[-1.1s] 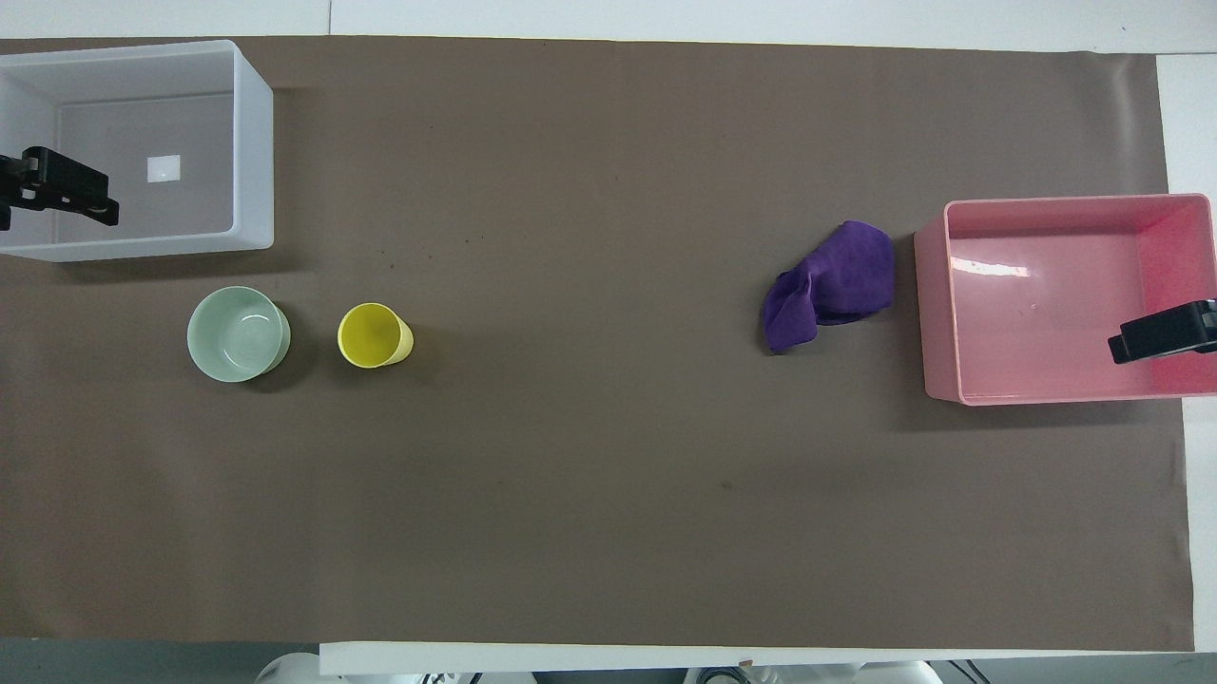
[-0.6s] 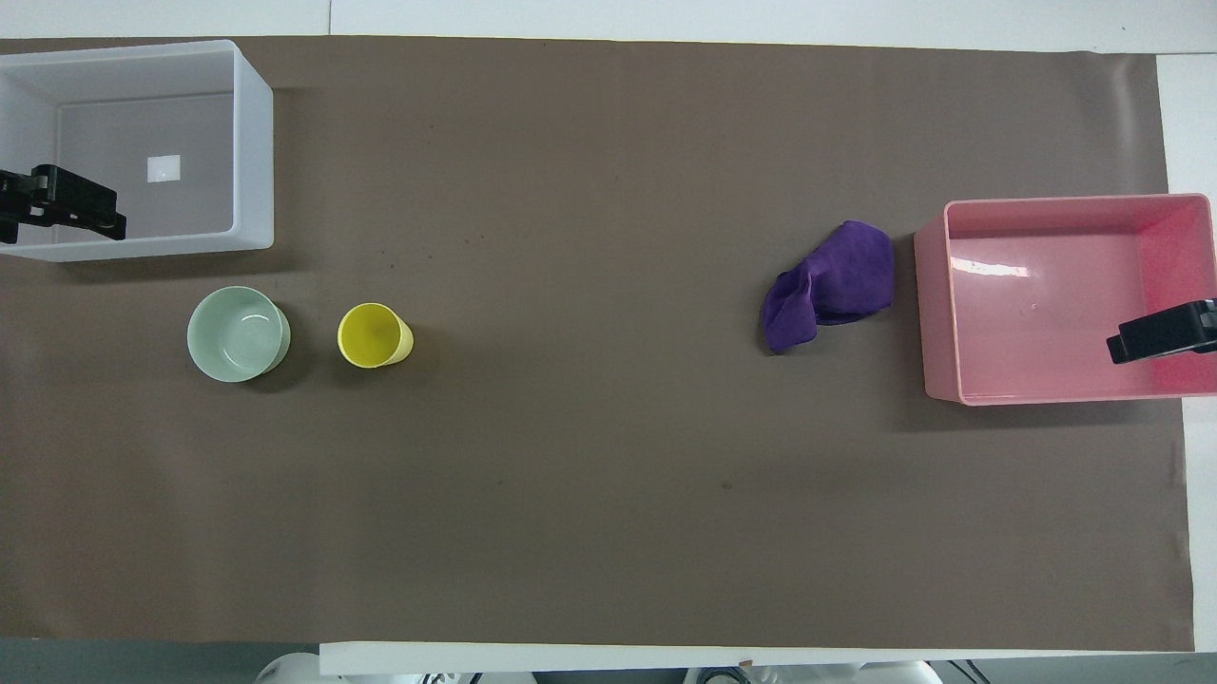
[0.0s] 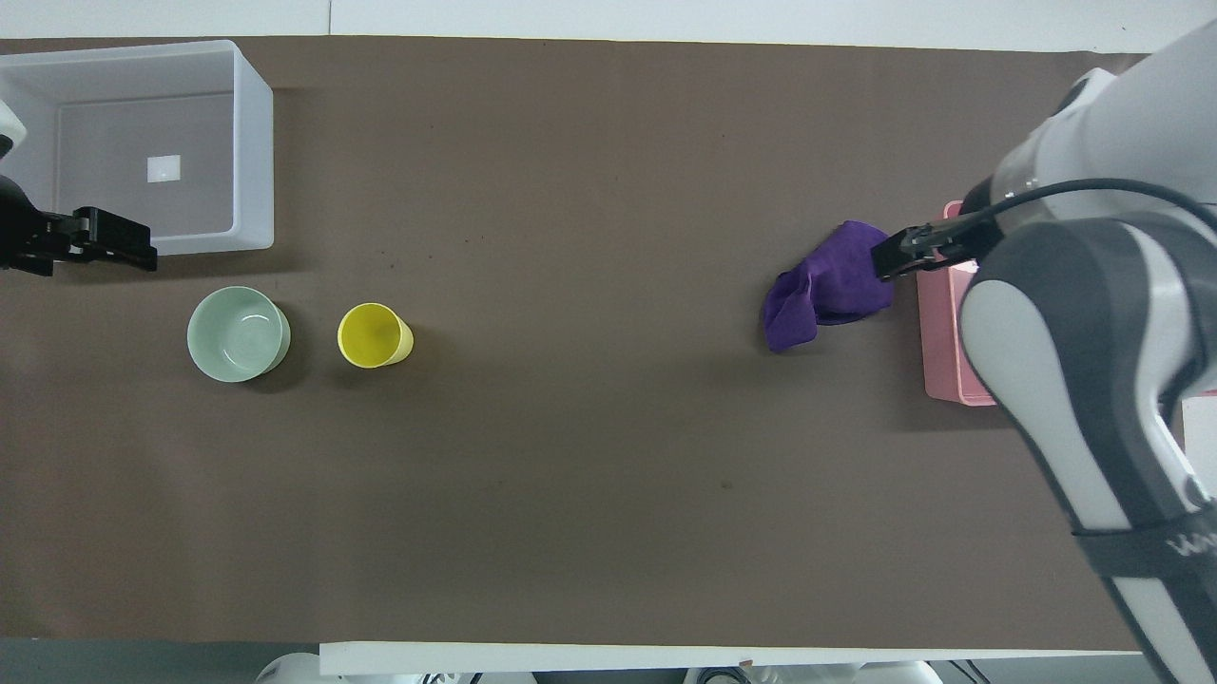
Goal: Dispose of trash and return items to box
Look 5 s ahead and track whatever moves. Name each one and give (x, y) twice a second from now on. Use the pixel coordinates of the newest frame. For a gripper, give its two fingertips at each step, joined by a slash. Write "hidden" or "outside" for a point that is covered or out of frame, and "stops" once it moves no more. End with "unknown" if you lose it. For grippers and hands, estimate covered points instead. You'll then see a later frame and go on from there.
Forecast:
pale green bowl: (238, 334) (238, 334) (238, 334) (238, 337) (248, 357) (188, 313) (141, 191) (148, 155) (170, 158) stops
purple cloth: (831, 283) (831, 283) (831, 283) (830, 285) (823, 276) (952, 256) (1025, 284) (1090, 309) (1054, 323) (1057, 334) (1057, 334)
robot's left gripper: (141, 259)/(44, 265) (212, 307)/(134, 318) (217, 355)/(150, 372) (235, 370)/(175, 386) (224, 371)/(220, 373) (148, 334)/(144, 335) (96, 204)/(94, 205) (134, 188)/(132, 190) (162, 173)/(132, 189) (155, 173)/(88, 205) (343, 316)/(273, 338)
robot's right gripper: (977, 256)/(890, 272) (886, 265)/(813, 278) (847, 286)/(782, 298) (826, 304)/(807, 307) (876, 278)/(872, 279) (1020, 263)/(1016, 264) (1133, 284)/(1128, 285) (1134, 312)/(1130, 313) (1113, 318)/(1094, 322) (1177, 303)/(1087, 315) (1185, 311)/(1084, 324)

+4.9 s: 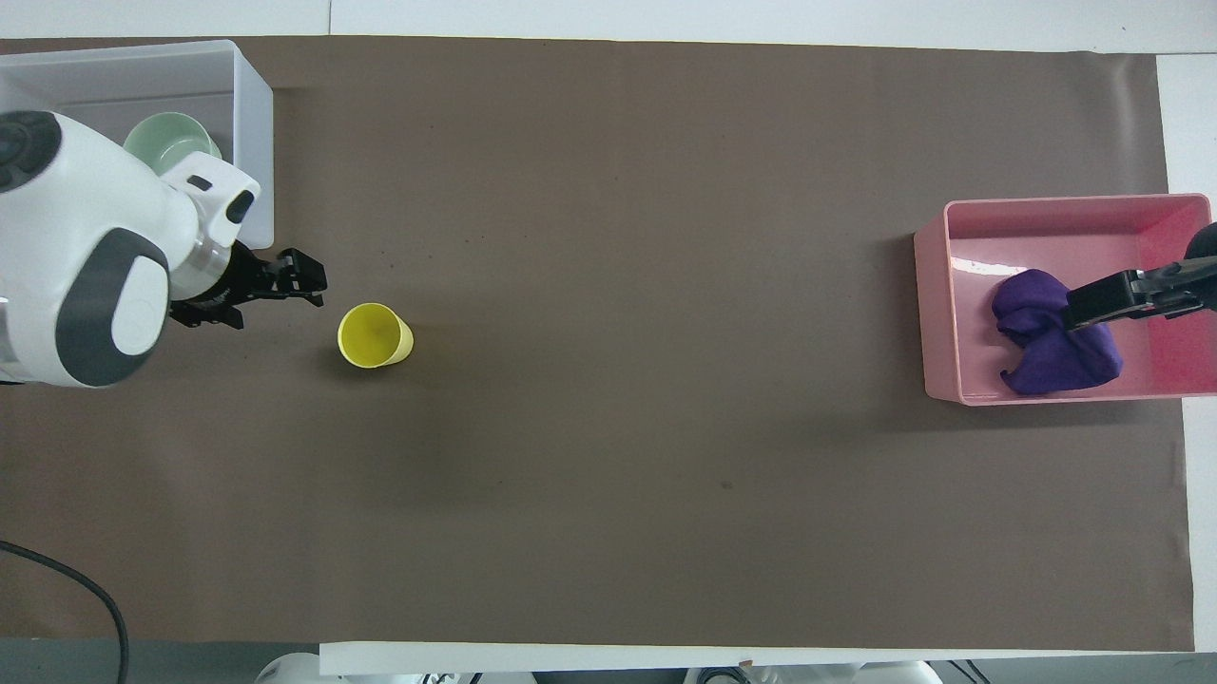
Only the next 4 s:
yellow cup: (375, 336) (375, 337) (376, 342) (282, 268) (150, 157) (118, 119) (142, 138) stops
robot's left gripper: (304, 291)/(231, 313) (368, 360)/(309, 379) (353, 364)/(344, 367) (288, 299)/(284, 301) (108, 177)/(105, 179) (96, 146)/(94, 148) (132, 154)/(112, 174) (102, 160)/(39, 211) (86, 285)/outside
robot's right gripper: (1165, 306)/(1069, 318) outside/(1109, 358) (1213, 347)/(1106, 364) (1215, 348)/(1109, 364) outside/(1138, 363) stops

